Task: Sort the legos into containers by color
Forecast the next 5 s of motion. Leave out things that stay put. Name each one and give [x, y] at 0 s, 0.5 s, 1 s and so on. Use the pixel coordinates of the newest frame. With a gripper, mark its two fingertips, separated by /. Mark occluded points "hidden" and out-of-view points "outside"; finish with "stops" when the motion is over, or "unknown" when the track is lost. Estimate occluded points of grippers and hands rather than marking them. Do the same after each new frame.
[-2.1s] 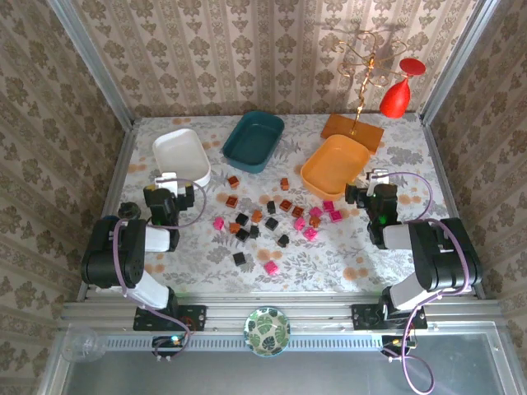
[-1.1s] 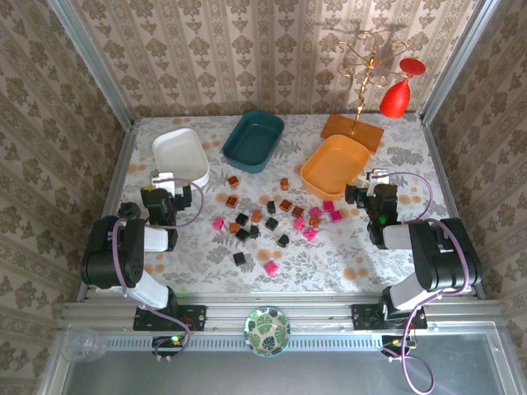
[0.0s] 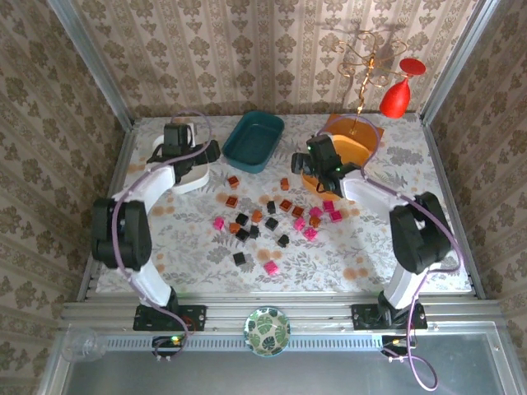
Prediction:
white container: [181, 160] [183, 160] [199, 148] [211, 146] [216, 161] [215, 155] stops
teal container: [254, 142] [254, 142] [255, 142] [258, 144] [265, 152] [261, 148] stops
orange container: [335, 166] [330, 165] [308, 153] [306, 149] [313, 150] [307, 142] stops
brown lego brick: [233, 181] [233, 181] [233, 181] [237, 183] [252, 193] stops
robot's left gripper: [191, 153]/[214, 148] [197, 153]/[212, 149] [220, 129]/[234, 124] [235, 143]/[247, 138] [241, 152]/[256, 145] [226, 142]/[245, 134] [216, 158]/[239, 158] [252, 202]/[271, 211] [250, 202]/[271, 210] [241, 196]/[263, 200] [239, 195]/[260, 197]
robot's right gripper: [300, 160]/[327, 162] [298, 158]/[318, 161] [270, 133]/[289, 137] [272, 137]/[290, 140] [274, 141]/[291, 142] [276, 132]/[297, 131] [314, 189]/[338, 187] [328, 215]/[346, 214] [328, 217]/[341, 216] [326, 194]/[335, 194] [300, 138]/[309, 139]

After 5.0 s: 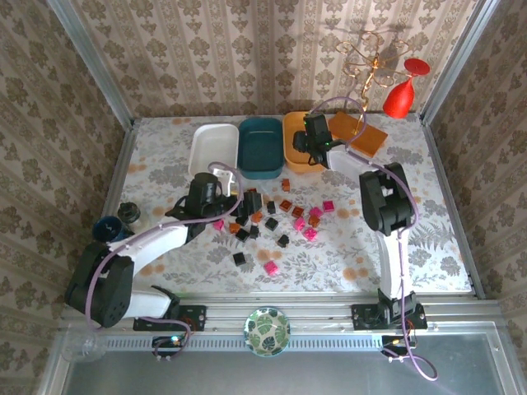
robot's left gripper: [239, 195]/[261, 197] [216, 203]/[241, 205] [228, 199]/[245, 202] [227, 196]/[235, 197] [209, 143]/[217, 143] [206, 139]/[221, 139] [206, 143]/[229, 143] [224, 185]/[246, 187] [222, 184]/[245, 187] [214, 190]/[238, 192] [206, 208]/[231, 209]
robot's right gripper: [300, 138]/[309, 139] [294, 143]/[315, 144] [299, 184]/[321, 183] [301, 183]/[322, 182] [277, 203]/[298, 192] [282, 203]/[305, 194] [317, 198]/[341, 198] [324, 203]/[336, 203] [325, 195]/[334, 196] [311, 131]/[319, 132] [304, 136]/[322, 138]

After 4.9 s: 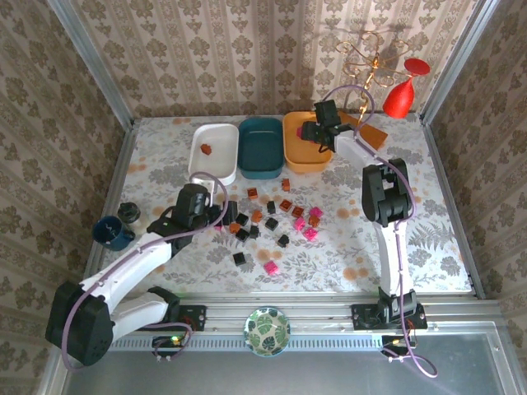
pink lego brick: [218, 223] hidden hidden hidden hidden [315, 148] stops
robot's left gripper: [208, 203]/[232, 205] [208, 221]/[225, 223] [213, 223]/[225, 224] [226, 207]/[232, 208] [276, 151]/[282, 154] [300, 139]/[309, 143] [281, 139]/[298, 148] [231, 206]/[250, 213] [225, 253]/[247, 257] [234, 256]/[250, 259] [239, 251]/[249, 253]
robot's right gripper: [307, 131]/[324, 134] [301, 165]/[322, 163] [307, 180]/[328, 180] [311, 187]/[333, 186] [319, 189]/[342, 189] [324, 188]/[348, 189] [322, 191]/[345, 189] [283, 226]/[300, 213] [283, 226]/[300, 213] [287, 226]/[304, 212] [287, 225]/[305, 211]

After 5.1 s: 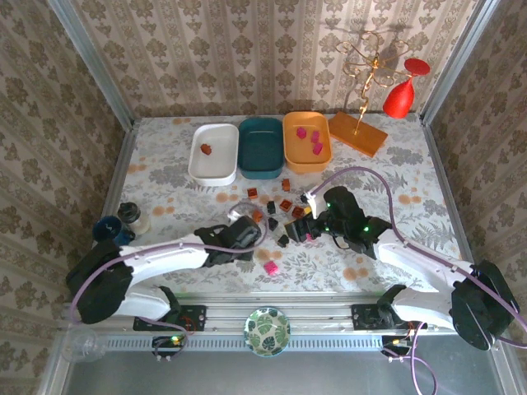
robot's left gripper: [239, 243]/[248, 245] [236, 155]/[244, 155] [258, 136]/[265, 136] [247, 131]/[264, 134] [227, 211]/[245, 216] [233, 241]/[248, 247] [236, 237]/[248, 242] [244, 231]/[253, 236] [244, 217]/[252, 221] [253, 163]/[261, 165] [264, 139]/[272, 140]
robot's right gripper: [287, 225]/[305, 211] [275, 203]/[296, 194] [270, 201]/[291, 193] [278, 205]/[298, 196] [279, 204]/[300, 194] stops

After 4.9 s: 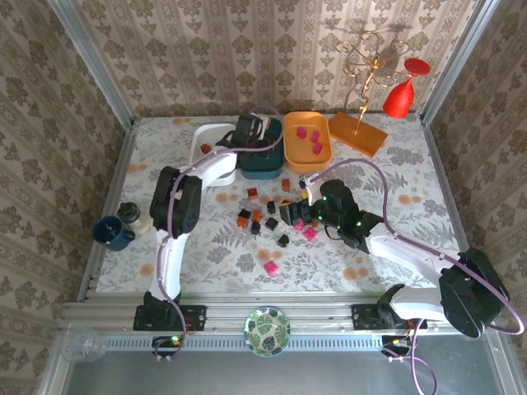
brown lego brick: [252, 193] [252, 193] hidden hidden hidden hidden hidden [214, 152] stops
robot's left gripper: [262, 142]/[269, 143] [259, 134]/[276, 138] [234, 185]/[254, 189] [244, 189]/[262, 192] [248, 190]/[261, 192] [235, 186]/[244, 187] [206, 144]/[215, 142] [205, 143]/[222, 139] [214, 180]/[233, 179] [221, 199]/[240, 202] [217, 196]/[237, 200]
robot's right gripper: [281, 206]/[302, 195] [283, 205]/[304, 194] [284, 207]/[305, 197] [284, 206]/[306, 196] [284, 206]/[306, 196] [283, 206]/[305, 196] [269, 218]/[288, 203] [272, 216]/[293, 202] [274, 201]/[295, 194] [282, 183]/[296, 181] [284, 183]/[294, 182]

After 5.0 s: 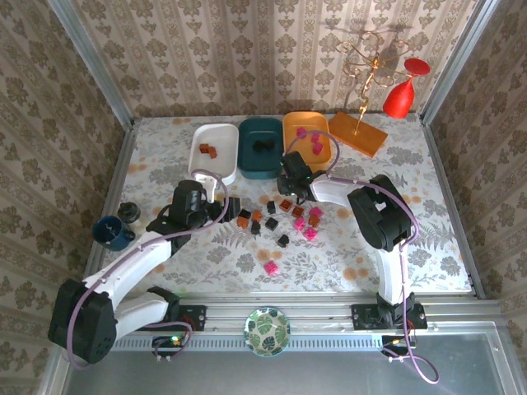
black lego brick: [271, 207] [271, 207] [271, 207] [271, 207] hidden hidden hidden hidden hidden hidden [249, 153]
brown lego brick: [285, 205] [285, 205] [285, 205] [285, 205] hidden hidden hidden hidden [296, 202] stops
robot's left gripper: [217, 196]/[237, 200] [215, 199]/[236, 202] [193, 200]/[214, 199] [189, 201]/[211, 200] [196, 201]/[217, 201] [222, 201]/[239, 206] [228, 202]/[244, 209] [226, 201]/[243, 209] [220, 201]/[239, 207] [219, 200]/[237, 206] [224, 204]/[243, 209]
robot's right gripper: [284, 183]/[294, 182] [287, 186]/[296, 185] [241, 168]/[250, 166] [212, 153]/[224, 151] [229, 158]/[246, 153] [265, 202]/[282, 197] [266, 206]/[278, 202] [269, 206]/[276, 204] [266, 167]/[272, 166] [250, 135]/[257, 135] [259, 151]/[274, 151]

